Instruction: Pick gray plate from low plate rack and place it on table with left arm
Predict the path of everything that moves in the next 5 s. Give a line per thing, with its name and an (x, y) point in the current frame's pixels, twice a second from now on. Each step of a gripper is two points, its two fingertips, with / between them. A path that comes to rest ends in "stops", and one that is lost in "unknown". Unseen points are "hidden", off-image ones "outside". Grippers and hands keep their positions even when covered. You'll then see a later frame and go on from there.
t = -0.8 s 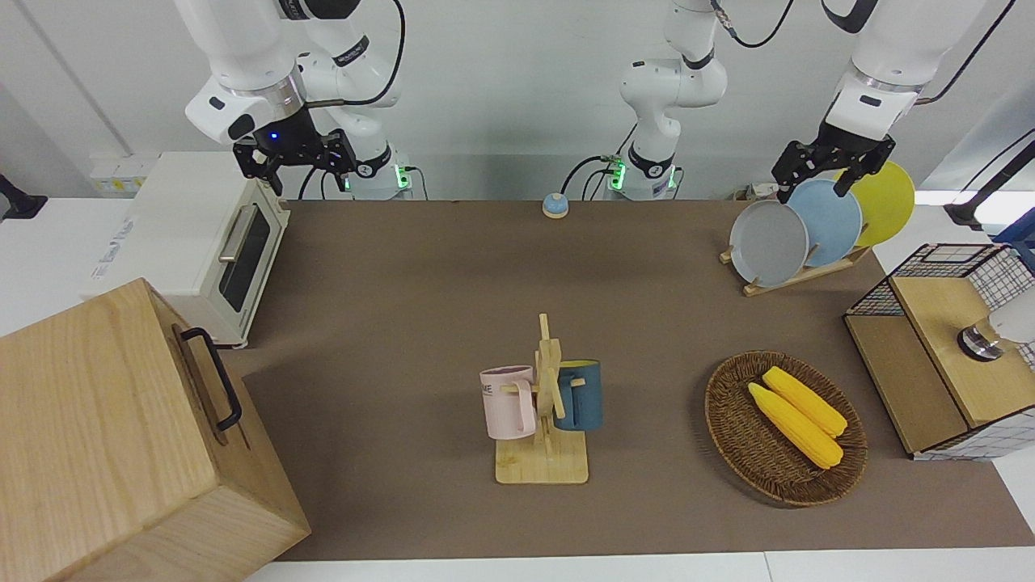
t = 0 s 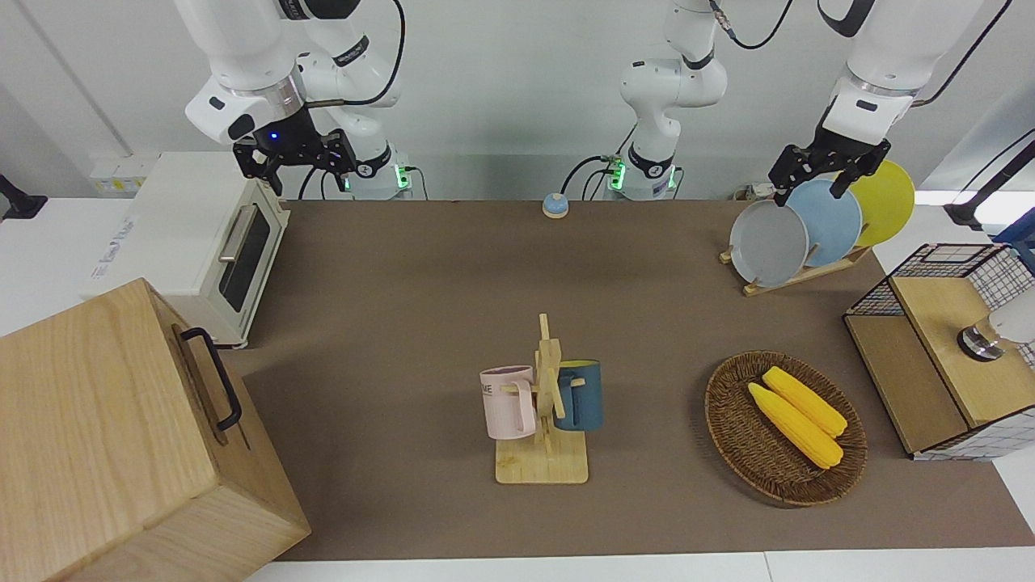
gray plate: (768, 243) (768, 243) (768, 243) (768, 243) (768, 243) (768, 243) (772, 240) (781, 230) (767, 231) (732, 245) (702, 268)
right gripper: (778, 205)/(836, 197) (785, 216)/(843, 204) (787, 229)/(843, 214) (784, 234)/(836, 220) (779, 230)/(816, 221) (775, 225)/(795, 223) (777, 218)/(786, 216) (787, 207)/(793, 205) (781, 208)/(787, 205) (759, 224)/(762, 219) (727, 249)/(730, 244)

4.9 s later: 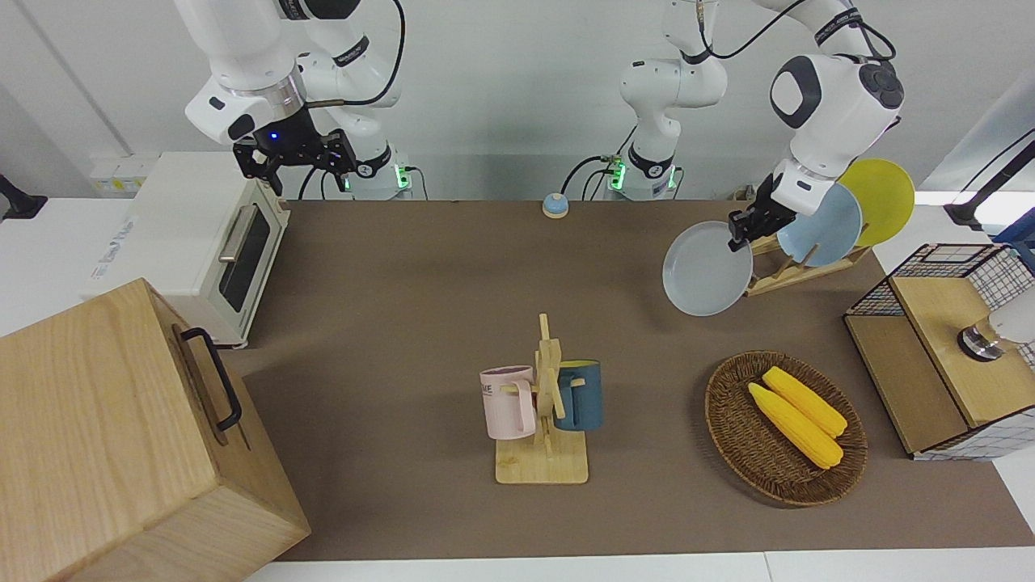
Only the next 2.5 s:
gray plate: (708, 268) (662, 266) (643, 270) (635, 274) stops
right gripper: (733, 249)/(736, 244) (688, 250)/(690, 244) (669, 250)/(679, 246) (662, 250)/(688, 247) (678, 245)/(718, 241) (715, 230)/(762, 227)

